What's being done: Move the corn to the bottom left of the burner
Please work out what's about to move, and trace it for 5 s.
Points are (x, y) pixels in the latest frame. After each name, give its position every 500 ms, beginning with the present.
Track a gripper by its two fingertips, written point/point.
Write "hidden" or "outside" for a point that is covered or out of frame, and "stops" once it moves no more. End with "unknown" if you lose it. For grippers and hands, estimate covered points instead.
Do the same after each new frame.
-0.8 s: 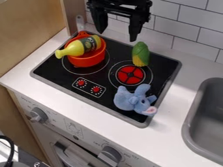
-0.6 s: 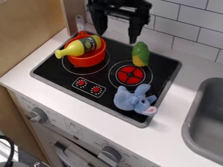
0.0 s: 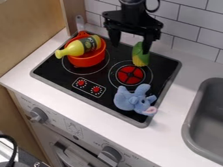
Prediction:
green and yellow toy corn: (141, 54) (141, 54) (141, 54) (141, 55) (143, 55) (144, 56) (144, 56) (140, 56) (131, 50) (109, 35) (77, 28)
black robot gripper: (115, 47)/(145, 54) (121, 49)/(150, 57) (125, 50)/(154, 58) (128, 53)/(156, 61) (131, 56)/(158, 64) (133, 57)/(155, 63) (133, 57)/(152, 63) (129, 57)/(149, 63) (120, 52)/(141, 59) (96, 36)/(119, 44) (69, 29)/(85, 38)

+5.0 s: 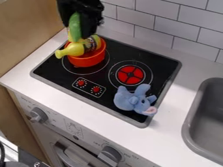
green and yellow toy corn: (77, 28) (68, 38) (63, 49) (62, 59) (55, 66) (51, 69) (51, 66) (51, 64) (51, 66) (51, 68) (67, 73)
black robot gripper: (69, 29)/(85, 38) (61, 38)/(75, 48) (56, 47)/(69, 58) (56, 56)/(68, 67) (49, 64)/(59, 74) (47, 69)/(54, 78) (46, 66)/(53, 75) (46, 63)/(55, 77) (44, 63)/(56, 81) (38, 64)/(55, 81) (38, 62)/(55, 78)

